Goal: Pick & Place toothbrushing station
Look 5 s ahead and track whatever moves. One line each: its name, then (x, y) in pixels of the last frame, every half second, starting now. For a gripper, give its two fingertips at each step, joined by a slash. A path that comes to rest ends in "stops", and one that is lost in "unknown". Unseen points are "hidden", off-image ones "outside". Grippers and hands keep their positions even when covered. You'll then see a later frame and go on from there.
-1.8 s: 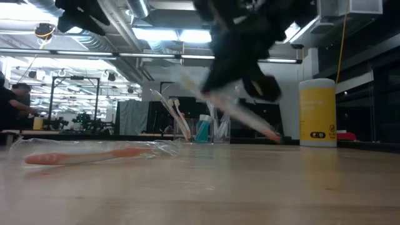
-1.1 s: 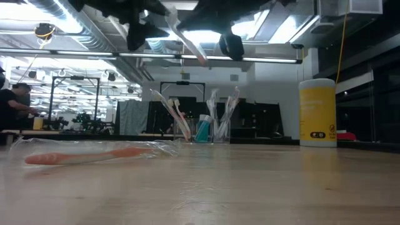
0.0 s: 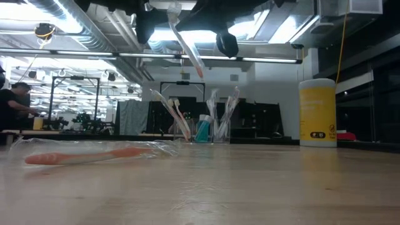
orange and white toothbrush: (186, 44) (185, 45) (183, 36) (173, 101) (179, 118) (192, 130) (205, 142) (208, 144) stops
clear plastic wrapper: (185, 39) (184, 40) (182, 31) (172, 74) (178, 75) (179, 66) (180, 58) (144, 32) hidden hidden hidden
robot's left gripper: (177, 17)/outside (178, 12)/(178, 12) (177, 31)/(177, 31) (173, 41)/(173, 41) (180, 40)/(180, 40) (177, 30)/(177, 30) (180, 35)/(180, 35) (170, 3)/(170, 3) outside outside outside
robot's right gripper: (178, 31)/(178, 31) (177, 29)/(177, 29) (180, 16)/(185, 26) (197, 15)/(203, 26) (199, 20)/(205, 30) (199, 20)/(205, 30) (201, 25)/(207, 34) (218, 19)/(225, 28) (219, 10)/(225, 20) outside outside

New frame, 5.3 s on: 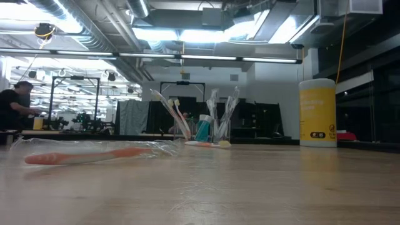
orange and white toothbrush: (208, 144) (208, 144) (208, 144) (208, 144) (208, 144) (208, 144) (207, 144) (194, 144) (186, 144) (179, 144) (168, 142)
robot's left gripper: outside (179, 62)/(180, 52) (187, 102)/(185, 95) (197, 122)/(195, 119) (210, 133)/(207, 130) (221, 139)/(219, 138) (220, 154)/(218, 154) (226, 153)/(226, 153) (213, 111)/(214, 111) (186, 141)/(191, 143) (186, 153)/(187, 153)
robot's right gripper: outside outside outside (269, 19)/(278, 32) (272, 12)/(281, 26) (275, 2)/(284, 17) outside/(294, 1) outside outside outside outside

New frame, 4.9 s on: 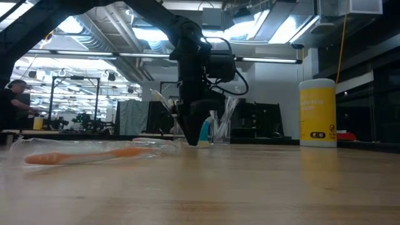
orange and white toothbrush: (171, 142) (156, 141) (158, 144) (159, 144) (163, 141) (167, 137) (188, 75) (187, 83) (186, 96) (199, 108) (219, 136)
robot's left gripper: (185, 152)/(188, 153) (177, 147)/(177, 147) (169, 141)/(172, 142) (181, 141)/(186, 143) (172, 154)/(177, 156) (192, 137)/(192, 137) (202, 52)/(202, 52) (186, 65)/(186, 65) (189, 75)/(189, 75) (190, 85)/(190, 85) (187, 96)/(188, 95)

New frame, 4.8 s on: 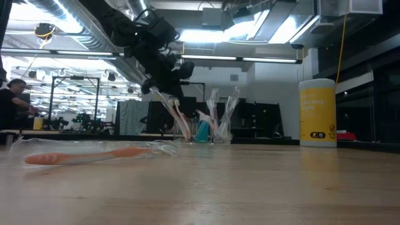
orange and white toothbrush: (214, 125) (224, 146) stops
wrapped orange toothbrush: (95, 153) (95, 153) (95, 153) (98, 153) (111, 153) (125, 154) (167, 133) (190, 115) (189, 108) (188, 103) (189, 104)
robot's left gripper: (183, 97)/(184, 97) (197, 97)/(200, 94) (203, 117)/(210, 112) (149, 128)/(150, 126) (130, 117)/(135, 111) (148, 163)/(155, 161) (194, 145)/(194, 145) (202, 71)/(202, 71) (191, 69)/(191, 69) (193, 88)/(194, 88) (193, 82)/(193, 82)

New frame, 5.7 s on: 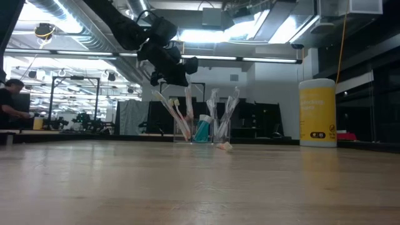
orange and white toothbrush: (224, 146) (224, 146) (224, 146) (224, 146) (224, 146) (224, 146) (224, 146) (222, 146) (221, 146) (198, 148) (198, 148)
wrapped orange toothbrush: (189, 104) (188, 110) (187, 115) stops
robot's left gripper: (188, 85)/(188, 85) (187, 86)/(187, 86) (187, 96)/(187, 96) (185, 92)/(188, 92) (175, 75)/(184, 72) (154, 70)/(164, 66) (123, 42)/(134, 36) (117, 30)/(128, 21) (119, 28)/(130, 19) (119, 28)/(130, 19) (108, 24)/(119, 13)
robot's right gripper: outside outside outside outside outside (307, 25)/(314, 37) (234, 94)/(243, 100) (228, 137)/(237, 141) (225, 154)/(235, 157) (158, 110)/(164, 120) (207, 129)/(214, 134)

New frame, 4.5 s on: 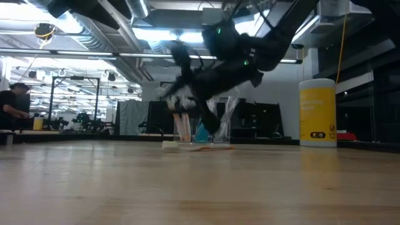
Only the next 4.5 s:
robot's left gripper: (119, 28)/(130, 19) (108, 24)/(119, 13) (105, 21)/(116, 8) (104, 18)/(115, 4) (97, 9)/outside (96, 7)/outside (94, 7)/outside (93, 8)/outside (83, 18)/(94, 3) outside
robot's right gripper: (158, 110)/(164, 120) (207, 129)/(214, 134) (228, 143)/(234, 144) (223, 141)/(229, 143) (221, 137)/(221, 137) (223, 138)/(220, 137) (224, 156)/(222, 155) (220, 158)/(221, 158) (219, 121)/(220, 122) outside

